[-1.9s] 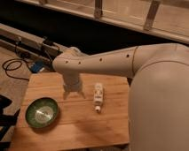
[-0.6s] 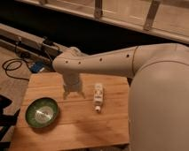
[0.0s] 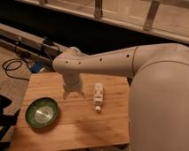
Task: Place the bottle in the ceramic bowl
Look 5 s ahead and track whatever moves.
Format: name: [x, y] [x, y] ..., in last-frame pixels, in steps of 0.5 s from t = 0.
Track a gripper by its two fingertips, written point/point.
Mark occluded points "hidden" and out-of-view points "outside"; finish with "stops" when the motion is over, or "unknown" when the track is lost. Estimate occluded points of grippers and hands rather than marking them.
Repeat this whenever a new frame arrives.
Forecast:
robot's right gripper: [66, 99]/[84, 97] [65, 96]/[84, 94] [73, 84]/[90, 83] [86, 89]/[103, 88] [88, 90]/[104, 90] [91, 94]/[107, 95] [94, 99]/[110, 101] [92, 100]/[107, 102] [88, 100]/[102, 102] [89, 102]/[100, 103] [96, 103]/[97, 104]

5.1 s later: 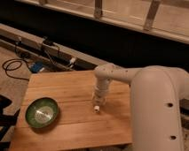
small white bottle: [98, 96] [97, 87] [79, 80] [73, 81] [69, 83] [59, 94] [46, 109] [40, 117] [40, 116] [40, 115] [39, 114]
robot's right gripper: [97, 103]/[98, 103] [97, 94]/[98, 94] [81, 88]/[83, 88] [73, 90]/[74, 90] [73, 90]/[75, 90] [65, 99]/[66, 98] [52, 117]/[53, 116] [48, 123]/[51, 118] [45, 129]/[53, 113] [46, 120]/[48, 114] [45, 118]/[47, 113]

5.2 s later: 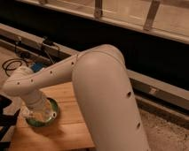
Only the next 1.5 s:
robot's right gripper: [45, 118]/[47, 113] [45, 116]/[46, 115] [44, 121]/[48, 111] [42, 124]/[49, 108]

